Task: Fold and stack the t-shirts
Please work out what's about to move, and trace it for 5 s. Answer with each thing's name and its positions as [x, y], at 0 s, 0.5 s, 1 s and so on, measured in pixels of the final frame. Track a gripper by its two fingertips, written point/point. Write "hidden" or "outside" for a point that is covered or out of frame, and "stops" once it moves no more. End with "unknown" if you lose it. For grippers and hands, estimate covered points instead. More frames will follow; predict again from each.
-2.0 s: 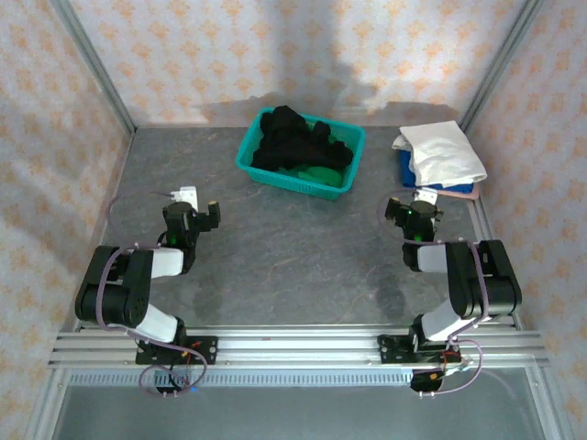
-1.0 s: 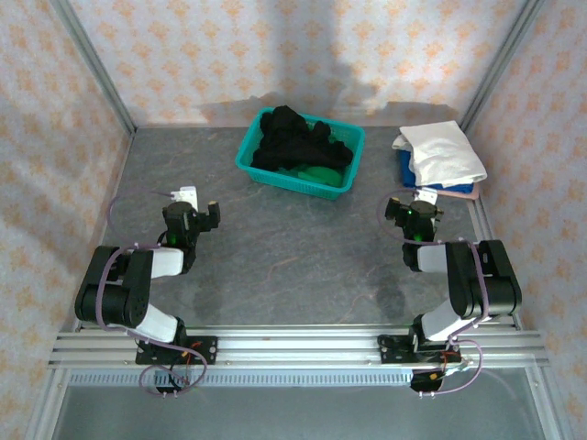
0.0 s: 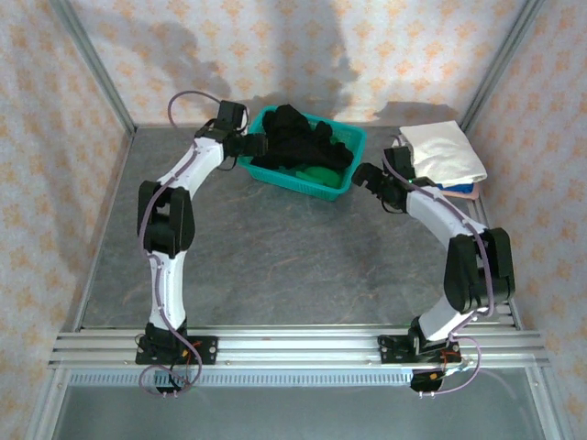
teal plastic basket: [303, 154] [296, 156] [290, 158] [264, 162] [260, 164] [256, 164] [222, 161] [158, 159] [152, 160] [147, 161] [145, 161]
black t-shirt: [299, 143] [292, 146] [285, 148] [261, 152] [255, 154] [249, 155] [211, 158] [146, 161] [140, 163] [134, 166] [131, 167]
green t-shirt: [309, 169] [304, 170] [299, 170] [275, 172] [271, 172] [271, 172] hidden hidden hidden [149, 166] [149, 166]
robot's left gripper: [238, 147]/[261, 146] [236, 149]/[243, 149] [211, 165]/[225, 164] [229, 167]/[251, 184] [252, 195]/[261, 207] [254, 184]/[262, 196] [241, 185]/[243, 187] [188, 168]/[190, 169] [180, 163]/[184, 164] [161, 145]/[195, 148] [149, 160]/[172, 155]
robot's right gripper: [360, 177]/[386, 193] [342, 187]/[369, 200] [334, 183]/[344, 188] [312, 181]/[314, 182] [309, 177]/[323, 179] [319, 180]/[337, 182] [326, 195]/[345, 197] [333, 191]/[352, 194] [334, 190]/[353, 193] [336, 181]/[367, 186] [341, 183]/[369, 188]

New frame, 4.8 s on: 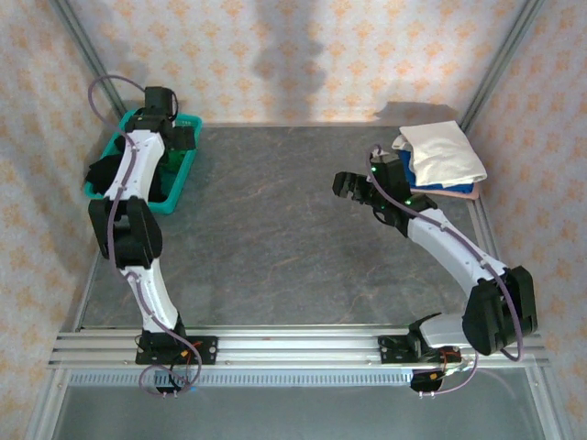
black t-shirt: [131, 167] [131, 167] [131, 167] [137, 152] [165, 123] [215, 142] [271, 197] [310, 232] [314, 206] [316, 190] [315, 201]
robot's left gripper: [152, 143]/[184, 141] [142, 157]/[165, 149] [148, 157]/[157, 153] [136, 122]/[136, 122] [114, 42]/[114, 42] [183, 6]/[185, 6] [213, 178]/[245, 174] [280, 204]/[301, 208] [276, 200]/[276, 200] [231, 113]/[231, 113] [195, 244]/[221, 237]
robot's right gripper: [340, 181]/[370, 186] [340, 185]/[366, 190] [340, 192]/[362, 196] [341, 189]/[361, 193] [340, 183]/[358, 186] [348, 174]/[365, 177] [342, 209]/[360, 214] [355, 236]/[377, 240] [371, 233]/[375, 234] [398, 136]/[398, 136] [392, 228]/[409, 236]

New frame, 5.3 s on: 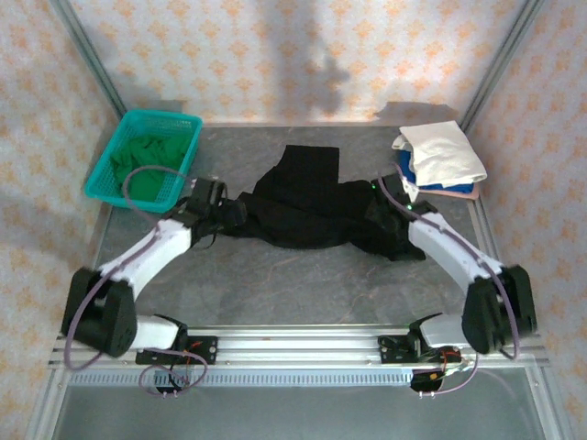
black t-shirt: [315, 207] [301, 214] [293, 221] [293, 226] [292, 226] [290, 231] [293, 229] [300, 218] [306, 200] [311, 183] [310, 186]
robot's left gripper: [214, 217]/[238, 211] [246, 213]/[246, 213] [213, 214]/[235, 209] [248, 235]/[265, 235] [231, 221]/[231, 221] [187, 226]/[187, 226] [228, 246]/[254, 245] [252, 241]/[252, 241] [282, 147]/[297, 147] [238, 184]/[268, 186] [263, 229]/[270, 229]
robot's right gripper: [378, 211]/[399, 221] [340, 244]/[345, 244] [288, 265]/[304, 261] [324, 189]/[346, 191] [338, 182]/[338, 182] [394, 168]/[394, 168] [393, 172]/[393, 172] [406, 185]/[406, 185] [326, 250]/[328, 251] [342, 166]/[361, 172] [359, 177]/[363, 179]

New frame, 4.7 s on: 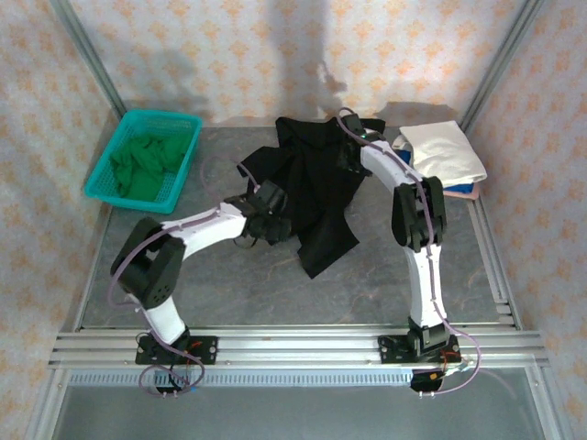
black t-shirt: [311, 183] [310, 188] [286, 203] [286, 203] [283, 198] [280, 192] [279, 157] [298, 91] [300, 154] [299, 205] [301, 223]
robot's left gripper: [253, 225]/[281, 229] [251, 216]/[251, 216] [201, 179]/[219, 175] [205, 253]/[229, 247] [223, 254]/[225, 254] [200, 208]/[200, 208] [186, 63]/[186, 63] [169, 17]/[169, 17] [200, 179]/[200, 179] [197, 264]/[210, 258] [194, 267]/[214, 257]
robot's right gripper: [347, 163]/[365, 167] [362, 188]/[362, 188] [345, 229]/[359, 232] [403, 215]/[418, 223] [400, 213]/[405, 216] [401, 196]/[401, 196] [417, 87]/[417, 87] [457, 39]/[457, 39] [427, 184]/[427, 184] [418, 247]/[423, 250] [406, 243]/[419, 252]

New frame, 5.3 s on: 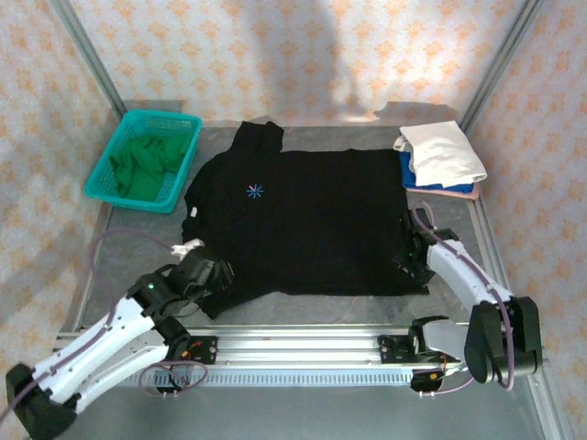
black t-shirt: [301, 223] [299, 223] [296, 220] [293, 215] [292, 214] [292, 202] stops
robot's left gripper: [205, 278]/[225, 271] [227, 288]/[235, 288] [230, 269]/[234, 269] [218, 300]/[243, 302] [225, 285]/[225, 285] [198, 222]/[222, 218] [225, 257]/[253, 259] [217, 277]/[243, 276] [225, 256]/[225, 256] [201, 219]/[213, 215] [204, 222]/[224, 218]
robot's right gripper: [403, 264]/[418, 276] [394, 271]/[403, 278] [398, 250]/[398, 250] [395, 228]/[395, 228] [397, 236]/[397, 236] [387, 198]/[399, 203] [389, 225]/[405, 231] [387, 227]/[396, 229] [394, 225]/[394, 225] [397, 195]/[397, 195] [405, 202]/[412, 205]

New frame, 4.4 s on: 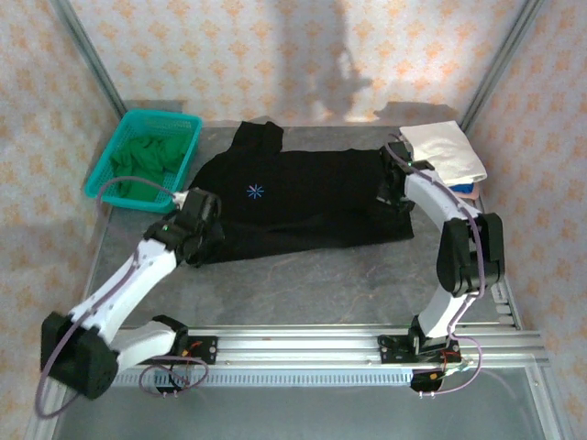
robot's left gripper: [205, 227]/[209, 226] [207, 209]/[226, 205] [209, 239]/[227, 234] [216, 221]/[223, 219] [206, 219]/[215, 216] [201, 217]/[208, 214] [205, 211]/[205, 211] [202, 196]/[202, 196] [202, 193]/[202, 193] [191, 190]/[191, 190] [175, 225]/[175, 225]
robot's right gripper: [396, 201]/[396, 201] [405, 200]/[409, 202] [396, 207]/[408, 212] [394, 208]/[405, 213] [394, 209]/[405, 214] [393, 210]/[404, 215] [392, 211]/[405, 217] [384, 203]/[399, 210] [388, 201]/[392, 202] [399, 203]/[399, 203] [427, 238]/[427, 238]

